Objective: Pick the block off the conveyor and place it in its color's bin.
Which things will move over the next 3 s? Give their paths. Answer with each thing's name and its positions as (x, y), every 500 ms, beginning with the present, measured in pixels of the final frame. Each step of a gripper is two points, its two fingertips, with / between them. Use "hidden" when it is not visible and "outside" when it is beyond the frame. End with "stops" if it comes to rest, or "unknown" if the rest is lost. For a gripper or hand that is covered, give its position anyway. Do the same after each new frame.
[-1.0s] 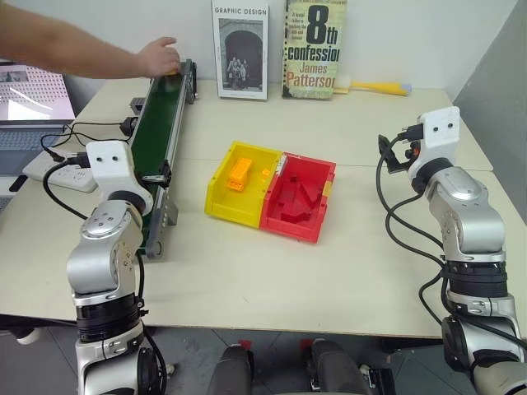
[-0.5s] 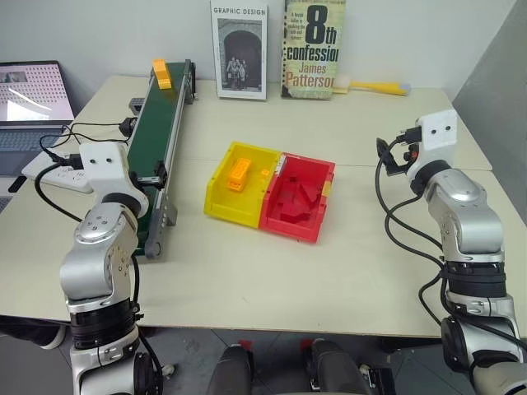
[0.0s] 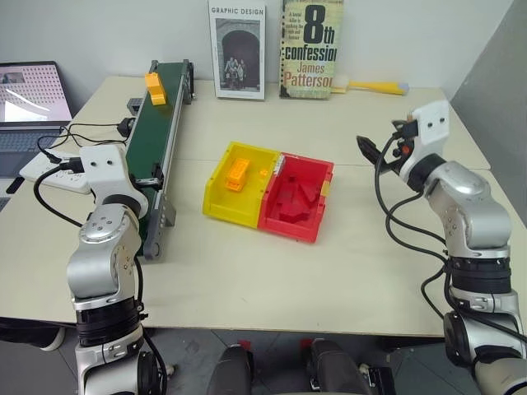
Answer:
yellow-orange toy block: (156, 89) (151, 106) (145, 127) (137, 148) (138, 165) (182, 175) (236, 188)
left gripper: (112, 164)/(156, 164) (101, 157)/(145, 154) (102, 159)/(146, 156) (111, 156)/(152, 153) (128, 162)/(150, 159) (175, 160)/(196, 164) (232, 156)/(253, 169)
right gripper: (357, 137)/(394, 122) (307, 156)/(324, 122) (296, 166)/(311, 128) (296, 168)/(312, 129) (298, 167)/(314, 128) (306, 185)/(322, 145) (317, 209)/(332, 165)

